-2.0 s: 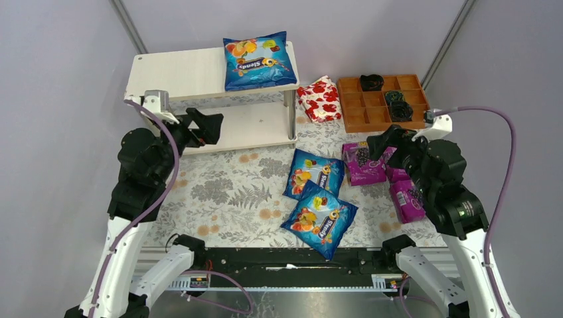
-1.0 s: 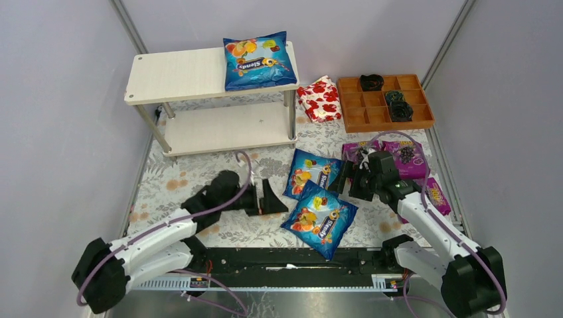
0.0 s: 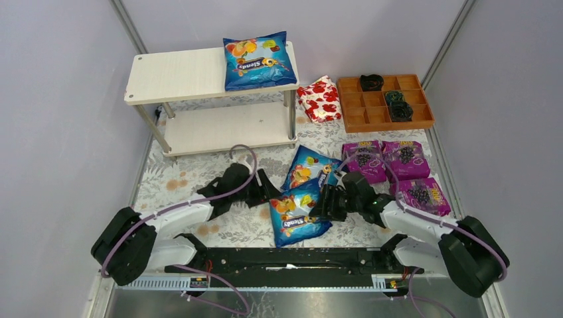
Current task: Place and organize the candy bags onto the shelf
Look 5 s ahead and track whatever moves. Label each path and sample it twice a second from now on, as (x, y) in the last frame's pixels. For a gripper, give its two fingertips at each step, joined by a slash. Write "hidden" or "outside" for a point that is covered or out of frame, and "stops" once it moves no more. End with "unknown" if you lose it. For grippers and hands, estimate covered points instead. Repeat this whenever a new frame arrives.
blue fruit candy bag: (297, 213) (273, 209) (273, 209) (279, 203) (287, 196) (304, 184) (305, 183) (311, 179) (311, 180) (305, 184) (278, 186)
robot's left gripper: (269, 199)/(281, 194) (243, 189)/(262, 180) (249, 200)/(265, 192) (258, 192)/(270, 186) (260, 178)/(276, 172) (287, 206)/(297, 197) (290, 208)/(292, 189) (303, 197)/(301, 178) (303, 190)/(303, 183) (294, 191)/(294, 187) (275, 181)/(278, 180)
robot's right gripper: (309, 214)/(320, 217) (283, 208)/(300, 210) (282, 203)/(297, 205) (283, 202)/(287, 203) (297, 188)/(298, 188) (312, 176)/(312, 177) (314, 175)/(314, 176) (320, 171)/(320, 171) (321, 176)/(321, 176) (325, 170)/(332, 178) (340, 172)/(354, 178)

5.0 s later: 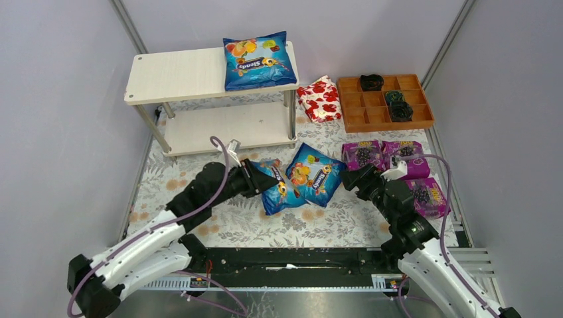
blue fruit candy bag: (278, 186) (250, 154) (253, 83) (227, 28) (217, 24) (213, 32) (210, 37) (207, 43) (207, 55) (207, 68) (207, 70)
robot's left gripper: (275, 181)/(278, 180) (252, 152)/(255, 153) (247, 69)/(251, 69) (220, 16)/(225, 14) outside (207, 23)/(209, 20) (198, 23)/(201, 20) (194, 31)/(196, 28) (197, 44)/(199, 41) (200, 61)/(201, 58) (208, 83)/(217, 65)
robot's right gripper: (340, 172)/(354, 178) (346, 171)/(363, 177) (351, 170)/(367, 176) (350, 170)/(366, 176) (353, 172)/(369, 179) (353, 174)/(370, 181) (352, 175)/(369, 183) (352, 176)/(369, 184) (352, 179)/(367, 186) (350, 181)/(365, 189) (348, 184)/(363, 192)

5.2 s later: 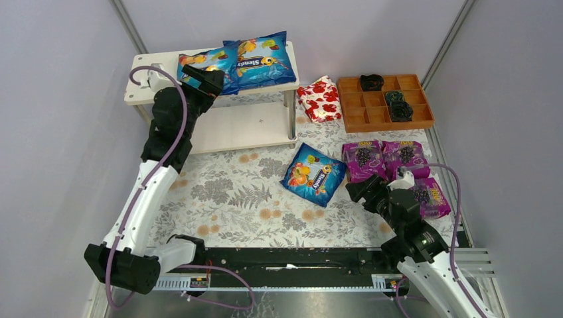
robot's left gripper: (207, 91)/(221, 72) (197, 97)/(209, 86) (203, 84)/(209, 80) (196, 89)/(216, 78) (184, 64)/(207, 51) (192, 78)/(213, 66) (205, 85)/(224, 76) (220, 89)/(235, 80) (225, 100)/(239, 93) (265, 171)/(278, 172) (265, 198)/(280, 198)
robot's right gripper: (347, 185)/(362, 192) (347, 186)/(362, 193) (347, 186)/(362, 194) (346, 187)/(362, 195) (343, 188)/(358, 195) (343, 187)/(358, 194) (340, 189)/(355, 197) (340, 188)/(355, 196) (339, 190)/(357, 197) (324, 189)/(345, 191) (307, 188)/(324, 187)

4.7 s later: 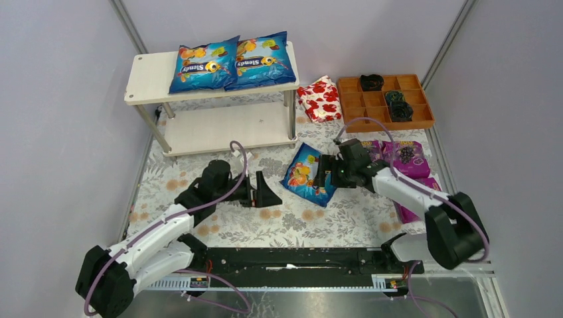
blue fruit candy bag: (313, 175) (296, 171) (296, 172) (295, 172) (287, 173) (286, 175) (285, 176) (288, 177) (289, 177) (288, 178) (277, 185)
robot's left gripper: (268, 200)/(282, 201) (254, 192)/(272, 191) (259, 198)/(278, 193) (266, 206)/(283, 200) (270, 213)/(284, 203) (278, 206)/(284, 189) (276, 203)/(278, 183) (283, 191)/(284, 175) (280, 189)/(282, 173) (281, 184)/(282, 176) (272, 181)/(275, 176)
robot's right gripper: (314, 183)/(335, 184) (277, 205)/(292, 203) (304, 179)/(323, 182) (313, 187)/(320, 189) (295, 193)/(295, 193) (289, 198)/(289, 198) (287, 196)/(287, 196) (292, 198)/(292, 198) (291, 197)/(291, 197) (290, 197)/(290, 197) (294, 195)/(303, 197)

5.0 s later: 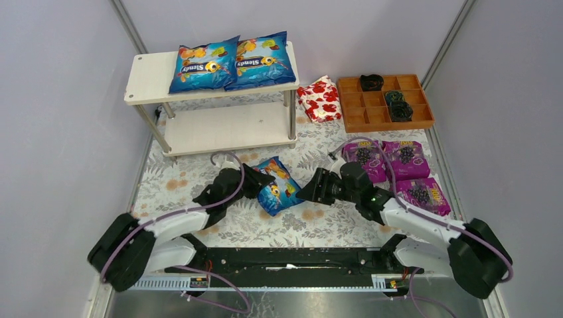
blue fruit candy bag: (276, 185) (264, 171) (273, 109) (185, 41) (159, 48) (147, 56) (159, 60) (159, 64) (158, 67) stops
robot's left gripper: (271, 181)/(274, 177) (262, 167)/(267, 167) (273, 103)/(279, 104) (179, 35)/(180, 29) (145, 42)/(141, 36) (135, 50)/(130, 44) (152, 55)/(148, 49) (155, 70)/(150, 60) (164, 85)/(158, 58) (154, 96)/(158, 70) (154, 88)/(157, 78)
robot's right gripper: (296, 195)/(305, 197) (312, 188)/(324, 190) (321, 189)/(333, 190) (328, 193)/(341, 194) (322, 194)/(335, 195) (320, 196)/(333, 196) (320, 196)/(333, 197) (319, 197)/(331, 198) stops

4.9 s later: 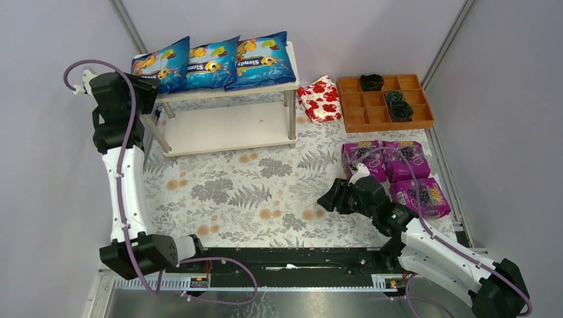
purple grape candy bag: (364, 163) (364, 163) (364, 163) (364, 163) (364, 163) (364, 163) (364, 163) (339, 171) (305, 194) (288, 201) (280, 204)
robot's left gripper: (154, 91)/(157, 80) (153, 86)/(157, 76) (162, 96)/(181, 79) (270, 139)/(288, 148) (281, 158)/(300, 169) (289, 153)/(308, 165) (293, 152)/(312, 165) (290, 156)/(309, 169) (289, 159)/(309, 170) (265, 200)/(285, 201) (252, 212)/(271, 207)
robot's right gripper: (318, 201)/(329, 201) (317, 201)/(329, 202) (320, 202)/(333, 203) (326, 193)/(347, 193) (333, 186)/(357, 191) (363, 152)/(386, 163) (366, 145)/(385, 154) (344, 155)/(355, 160) (311, 177)/(325, 183) (297, 200)/(305, 204) (288, 202)/(296, 206)

